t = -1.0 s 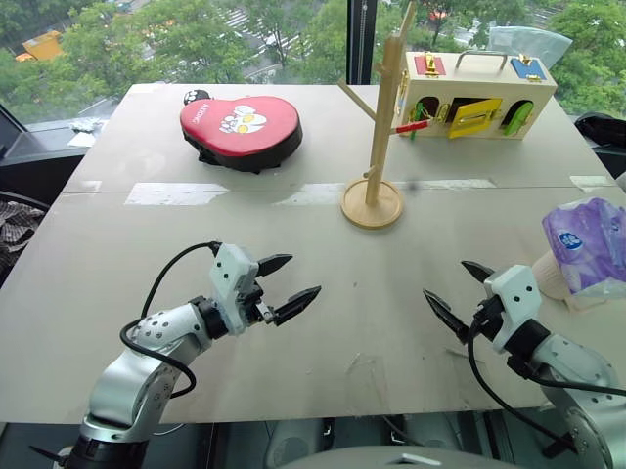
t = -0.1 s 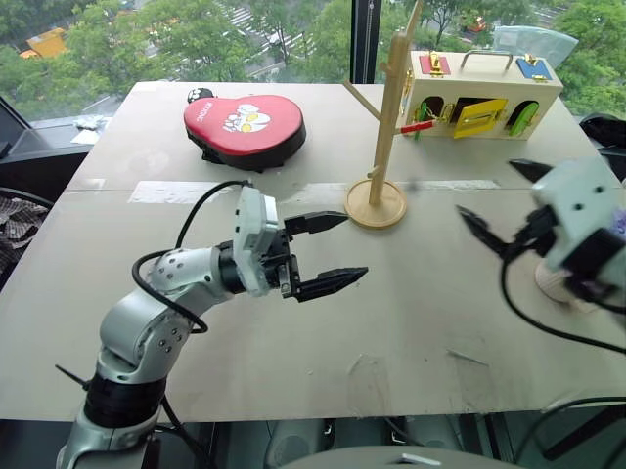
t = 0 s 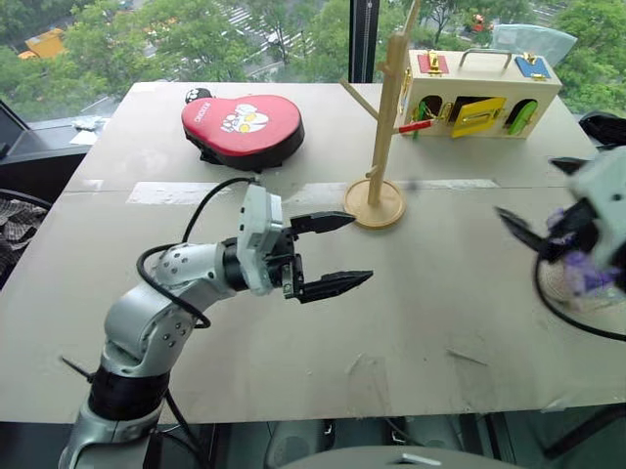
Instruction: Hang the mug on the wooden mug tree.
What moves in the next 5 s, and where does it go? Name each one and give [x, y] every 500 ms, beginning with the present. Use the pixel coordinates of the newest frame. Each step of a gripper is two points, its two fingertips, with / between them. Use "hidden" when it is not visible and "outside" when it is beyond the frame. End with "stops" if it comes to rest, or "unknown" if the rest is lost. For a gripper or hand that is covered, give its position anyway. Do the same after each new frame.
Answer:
cream HOME mug: [578, 269] [578, 269] [578, 269] [578, 269] [578, 269] [578, 269] [578, 269] [578, 269] [580, 272] [577, 269] [474, 156]
purple tissue pack: [590, 246] [593, 247] [597, 247] [595, 241] [574, 217] [565, 208] stops
left gripper: [356, 217]/[373, 273] [359, 226]/[373, 282] [362, 235]/[373, 291] [362, 238]/[374, 295] [358, 233]/[374, 288] [357, 230]/[374, 285] [359, 232]/[374, 288] [366, 239]/[375, 295] [377, 240]/[390, 300] [366, 232]/[383, 287] [310, 228]/[333, 270]
right gripper: [550, 160]/[495, 207] [573, 193]/[533, 230] [597, 225]/[572, 252] [606, 248]/[594, 261] outside outside [624, 301]/[603, 326] [614, 278]/[574, 298] [602, 291]/[592, 298] [597, 283]/[590, 290] [508, 149]/[502, 159]

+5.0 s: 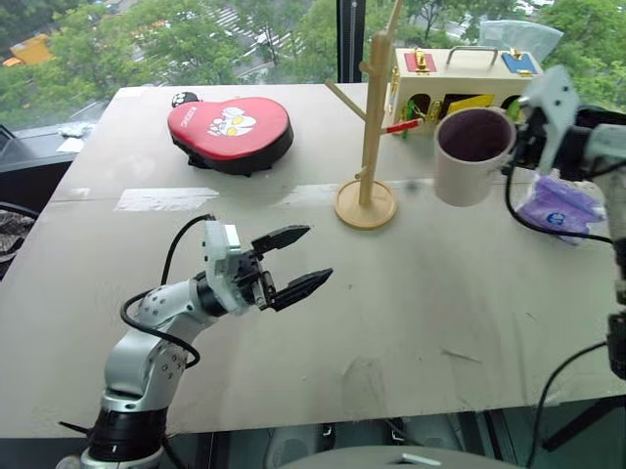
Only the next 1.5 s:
cream HOME mug: [474, 156] [433, 160] [409, 160] [405, 156]
left gripper: [310, 228]/[333, 270] [290, 222]/[317, 266] [272, 213]/[303, 257] [271, 217]/[302, 258]
right gripper: [508, 149]/[502, 159] [467, 132]/[461, 149] [446, 110]/[438, 135] [469, 95]/[458, 125]

